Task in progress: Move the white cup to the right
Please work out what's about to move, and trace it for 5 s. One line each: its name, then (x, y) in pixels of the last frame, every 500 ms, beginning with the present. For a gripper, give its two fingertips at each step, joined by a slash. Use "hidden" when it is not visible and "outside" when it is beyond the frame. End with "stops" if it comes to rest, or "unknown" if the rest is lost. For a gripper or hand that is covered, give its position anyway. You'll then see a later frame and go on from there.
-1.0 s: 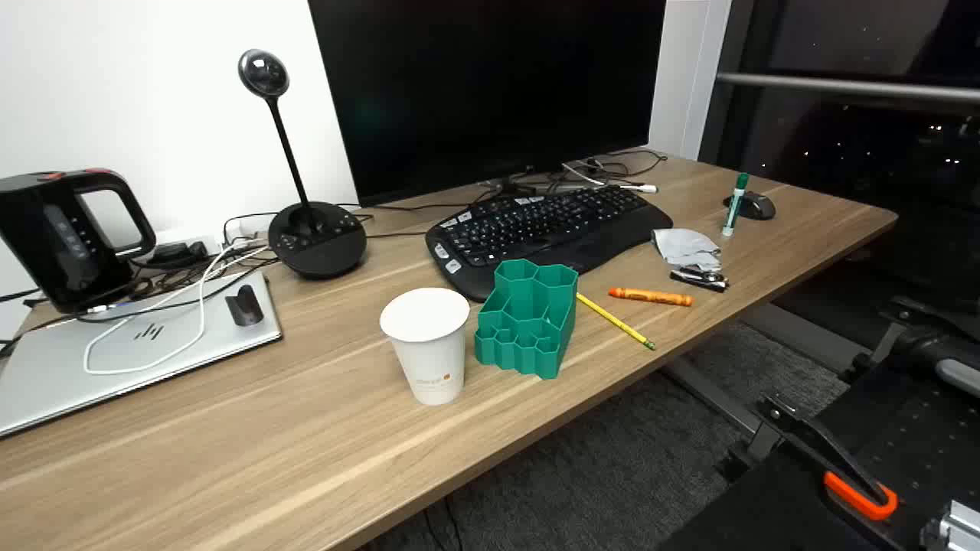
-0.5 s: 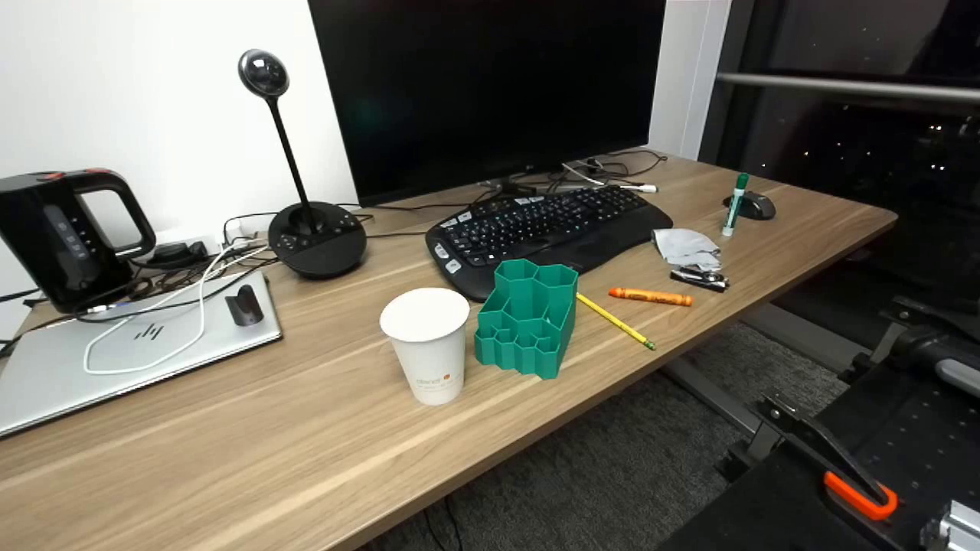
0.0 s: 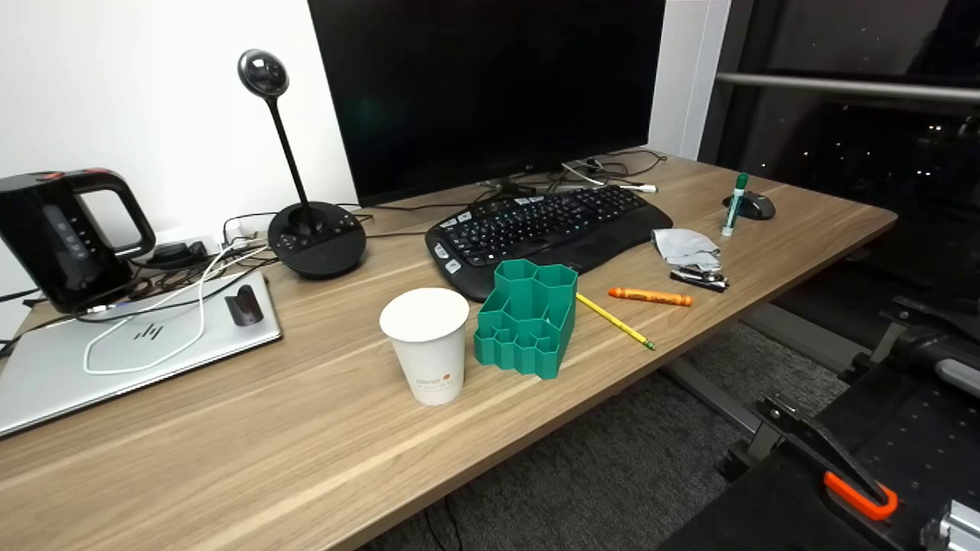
white paper cup: (427, 346) (427, 346) (427, 346) (427, 346) (427, 346) (427, 346) (425, 350) (419, 369) (552, 254) (712, 183) (805, 170)
gripper: outside (940, 70)/(910, 100) (725, 215)/(654, 240) (601, 300)/(526, 317) (529, 314)/(450, 324) (508, 319)/(439, 322) (466, 339)/(443, 341) (449, 363)/(448, 363) (575, 253)/(574, 253) (748, 150)/(747, 150) (843, 153)/(841, 154)

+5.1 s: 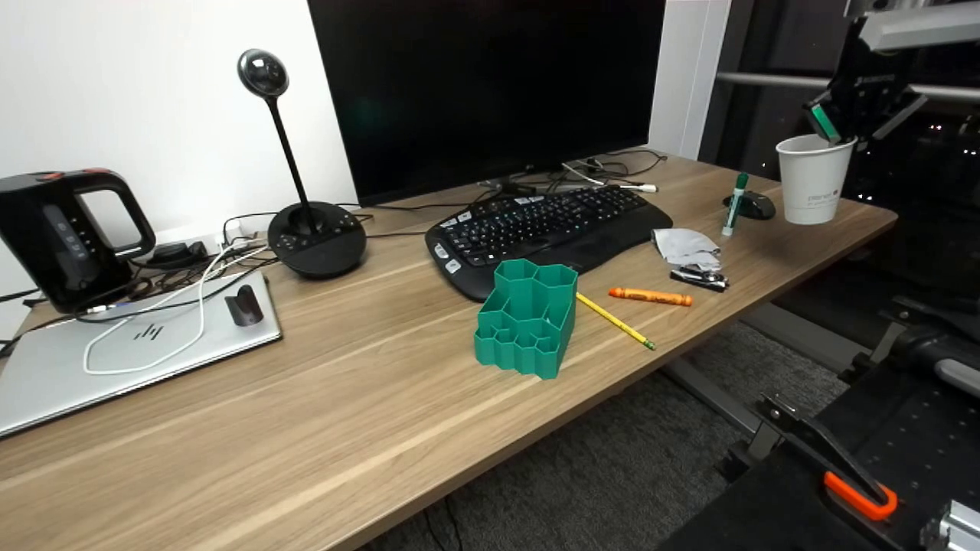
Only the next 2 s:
white paper cup: (813, 179) (792, 216) (773, 223) (782, 228) (782, 225)
gripper: (842, 167)/(841, 167) (817, 210)/(815, 211) (799, 221)/(788, 222) (823, 227)/(781, 234) (882, 181)/(821, 194)

